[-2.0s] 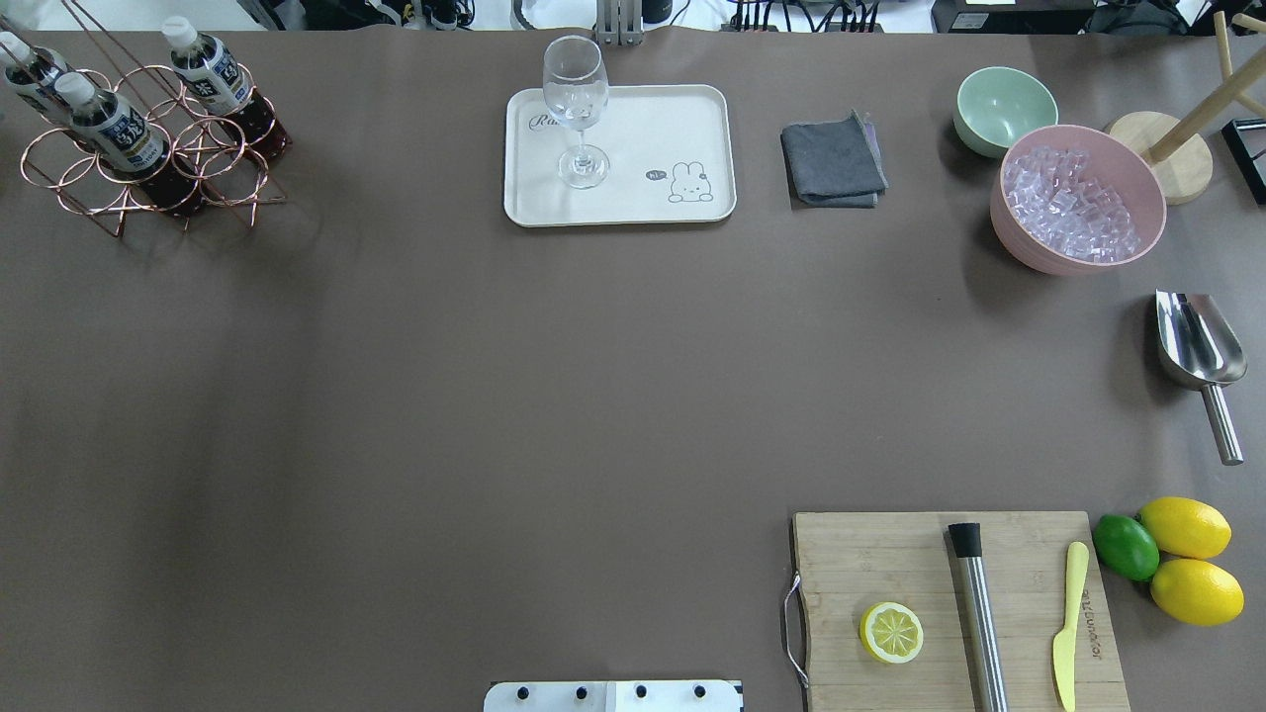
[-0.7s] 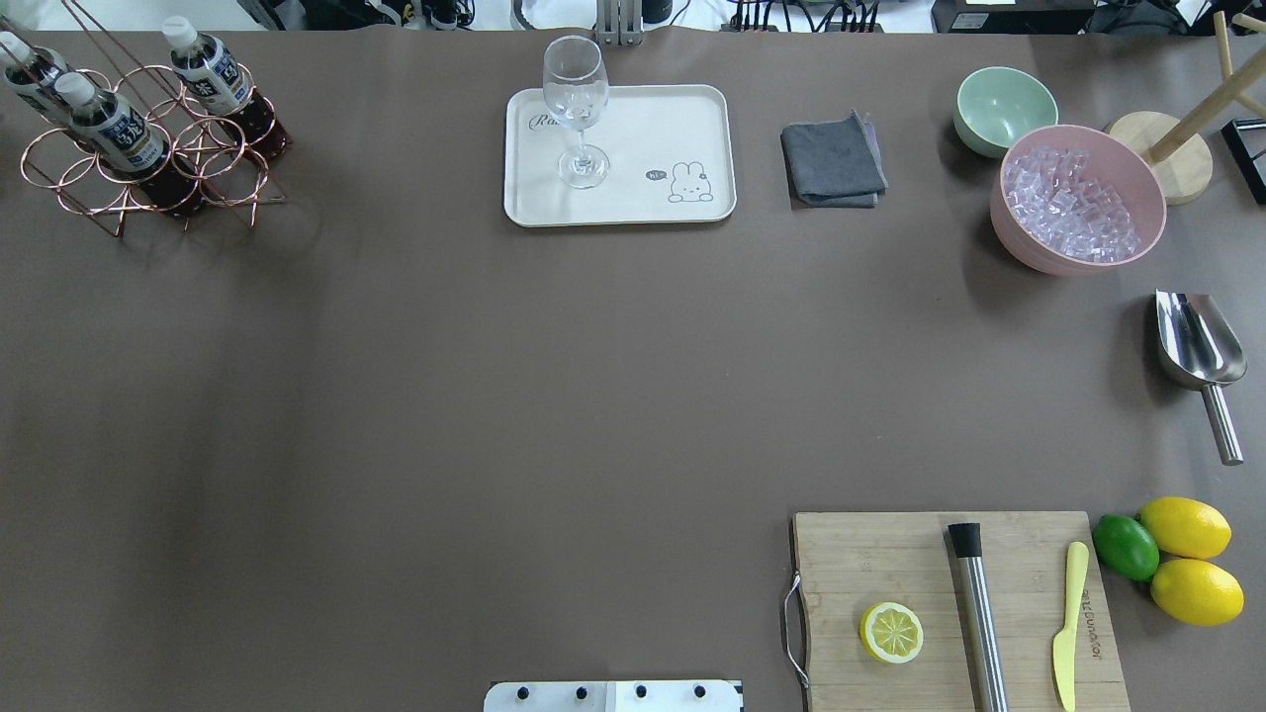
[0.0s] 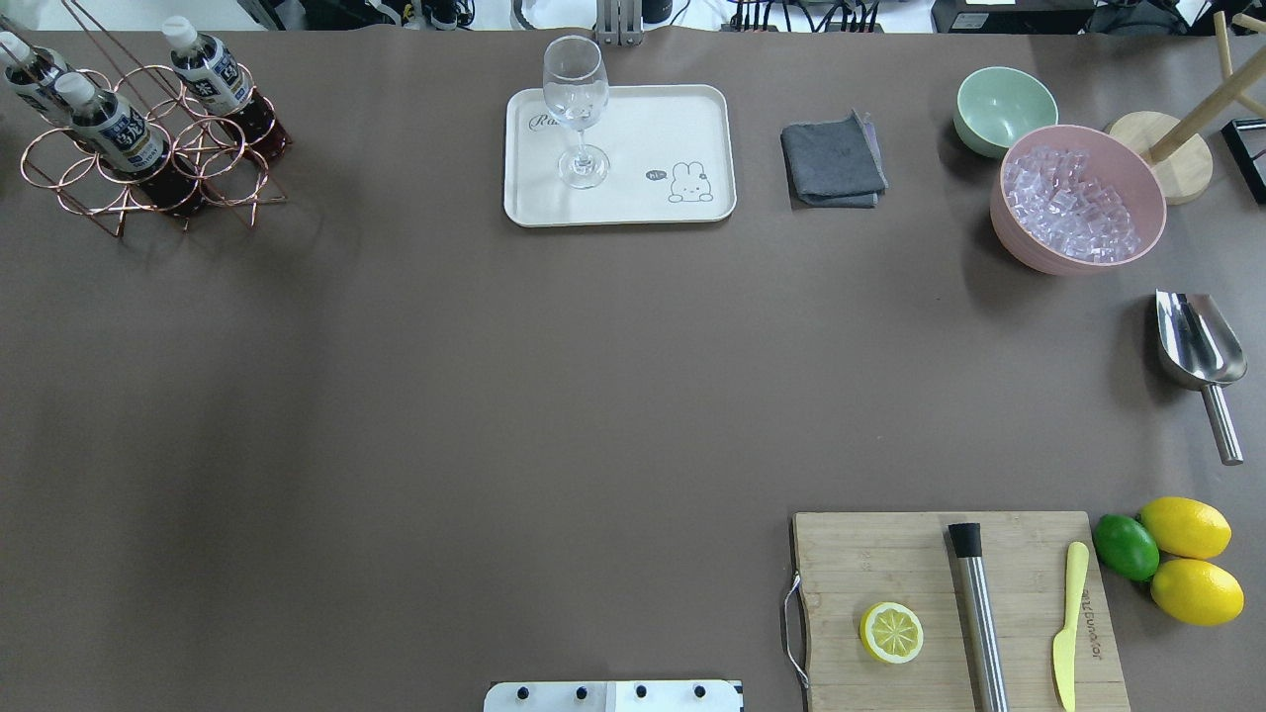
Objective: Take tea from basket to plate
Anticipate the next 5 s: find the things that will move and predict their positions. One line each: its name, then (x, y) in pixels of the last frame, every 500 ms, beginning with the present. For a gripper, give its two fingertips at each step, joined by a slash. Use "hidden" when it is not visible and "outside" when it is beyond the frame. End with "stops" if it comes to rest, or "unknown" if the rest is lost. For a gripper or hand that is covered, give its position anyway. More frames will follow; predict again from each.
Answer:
copper wire basket: (150, 142) (150, 142) (150, 142) (150, 142) (150, 142) (150, 142) (149, 143) (145, 146) (167, 150) (230, 209) (317, 297)
tea bottle with white cap: (228, 93) (228, 93) (228, 93) (228, 93) (228, 93) (228, 93) (227, 92) (226, 89) (256, 90) (328, 143) (412, 227)
tea bottle with white cap: (133, 146) (133, 146) (133, 146) (133, 146) (133, 146) (133, 146) (132, 147) (129, 150) (149, 155) (213, 221) (305, 316)
tea bottle with white cap: (55, 93) (55, 93) (55, 93) (55, 93) (55, 93) (55, 93) (54, 93) (52, 95) (69, 94) (127, 152) (213, 247)
robot's left gripper: outside outside outside outside outside outside outside outside outside (50, 4)/(47, 28) (183, 141)/(181, 165)

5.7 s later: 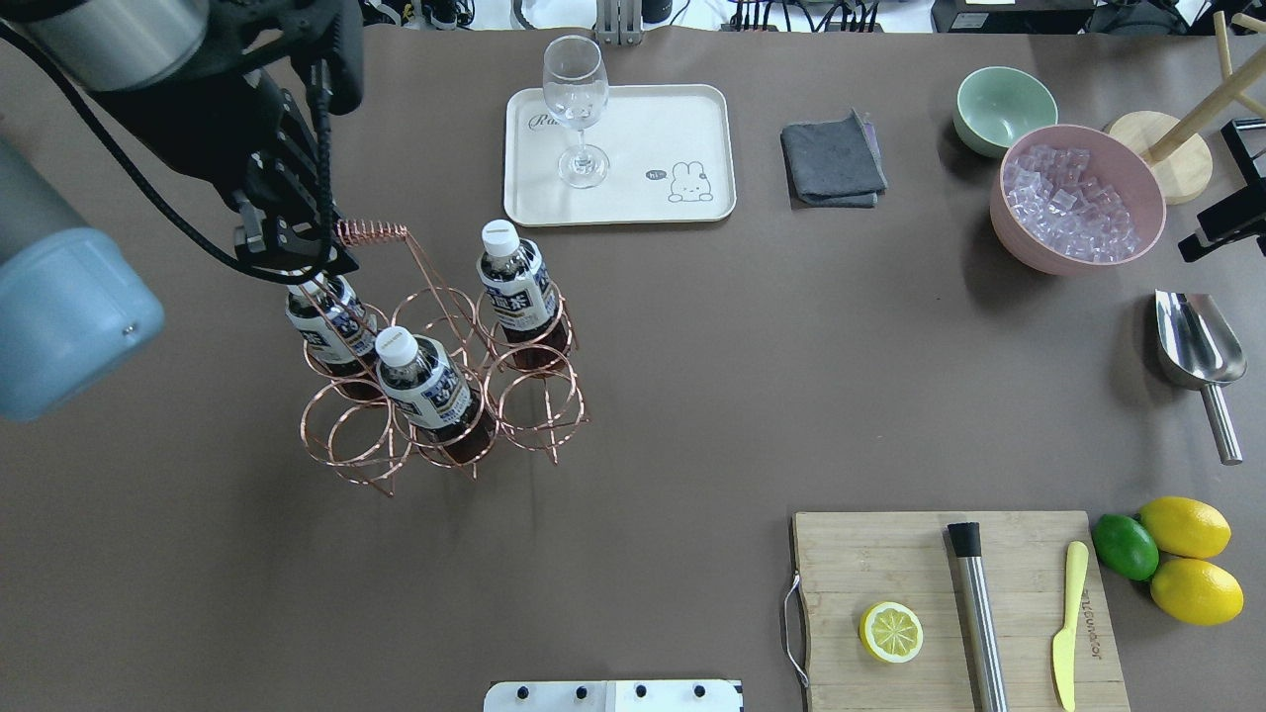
copper wire basket: (441, 372) (519, 374) (562, 374) (573, 374) (595, 374) stops
tea bottle with white cap: (522, 299) (602, 299) (639, 297) (654, 307) (675, 312) (675, 312) (675, 313) (675, 314) (678, 314) (695, 286) (730, 191)
tea bottle with white cap: (435, 396) (519, 397) (561, 398) (573, 400) (595, 403) stops
tea bottle with white cap: (340, 334) (422, 332) (464, 337) (479, 334) (504, 336) stops
robot's left gripper: (355, 254)/(356, 277) (463, 264)/(467, 288) (521, 257)/(525, 279) (550, 272)/(553, 294) (560, 269)/(564, 290) (559, 270)/(562, 291) (556, 271)/(560, 292) (555, 271)/(559, 292) (551, 273)/(554, 294) stops
robot's right gripper: (1176, 257)/(1247, 254) (1037, 233)/(1111, 244) (919, 243)/(997, 261) (819, 237)/(901, 270) (728, 214)/(808, 258) (674, 221)/(748, 259) (655, 241)/(724, 275) (656, 264)/(705, 288) (666, 274)/(696, 288) (711, 217)/(744, 234) (742, 112)/(778, 132)

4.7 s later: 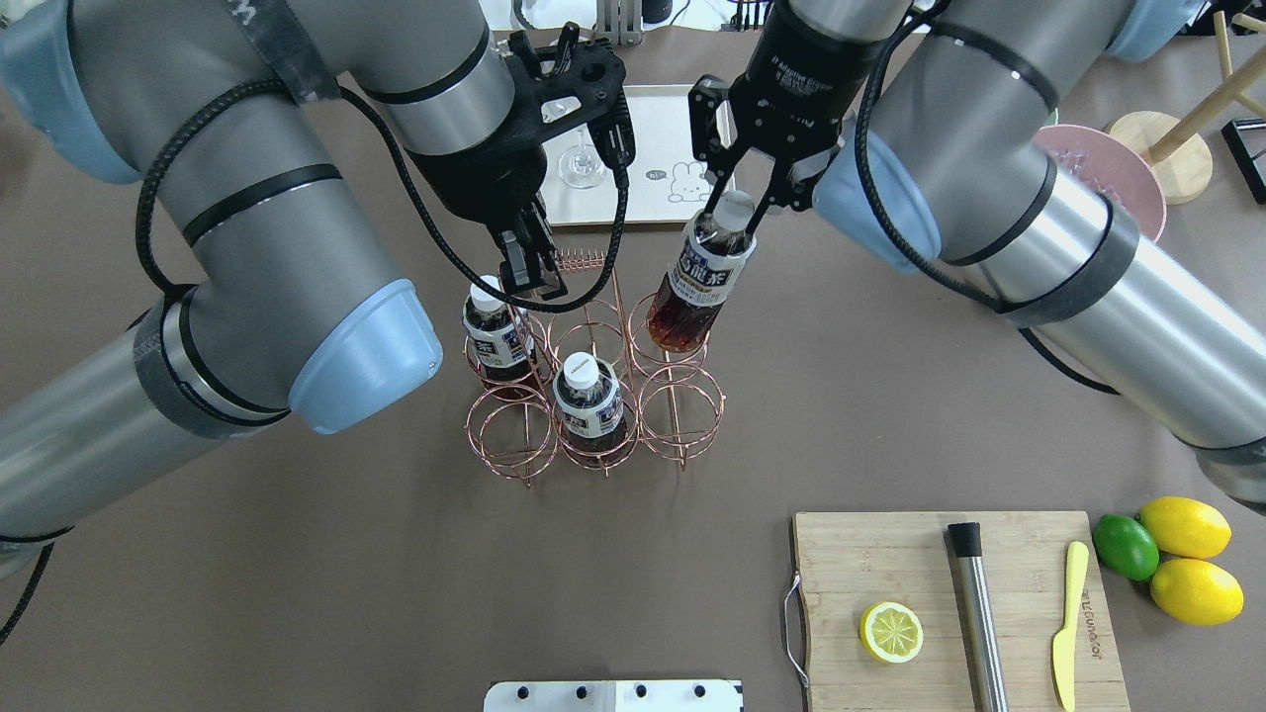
copper wire basket: (594, 374) (594, 374) (594, 374) (594, 374) (592, 372) (590, 367) (533, 329) (429, 303) (322, 272) (232, 220) (180, 157)
tea bottle with white cap: (702, 275) (743, 152) (737, 99) (718, 99) (703, 106) (693, 113) (685, 117) stops
tea bottle with white cap: (589, 407) (589, 407) (589, 407) (589, 407) (588, 404) (586, 398) (529, 358) (423, 329) (312, 299) (216, 246) (153, 171)
tea bottle with white cap: (500, 336) (500, 336) (500, 336) (500, 336) (499, 335) (496, 333) (429, 302) (318, 278) (209, 238) (123, 173) (87, 97)
robot's left gripper: (547, 276)/(550, 297) (546, 276)/(549, 297) (546, 276)/(549, 297) (545, 276)/(549, 297) (545, 276)/(548, 296) (528, 266)/(531, 287) (450, 210)/(455, 233) (315, 183)/(320, 206) (125, 115)/(126, 140) (29, 58)/(25, 80) (7, 6)/(2, 25)
robot's right gripper: (720, 180)/(755, 199) (753, 81)/(789, 99) (743, 26)/(775, 39) (718, 43)/(747, 52) (700, 55)/(729, 61) (686, 64)/(714, 69) (678, 74)/(706, 79) (661, 32)/(725, 46) (736, 27)/(826, 45) (1015, 142)/(1113, 148) outside

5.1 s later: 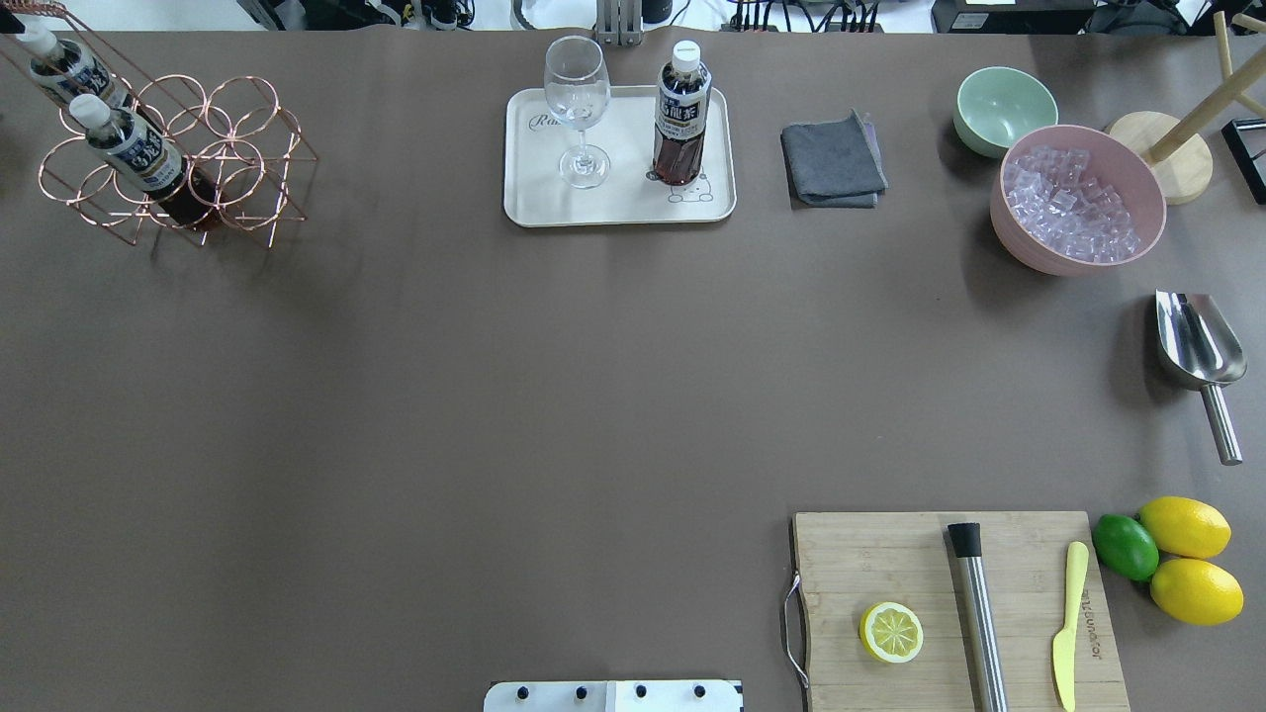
robot's left gripper: (5, 2)/(1, 21) outside/(5, 8) outside/(3, 2) outside outside outside outside outside outside outside outside

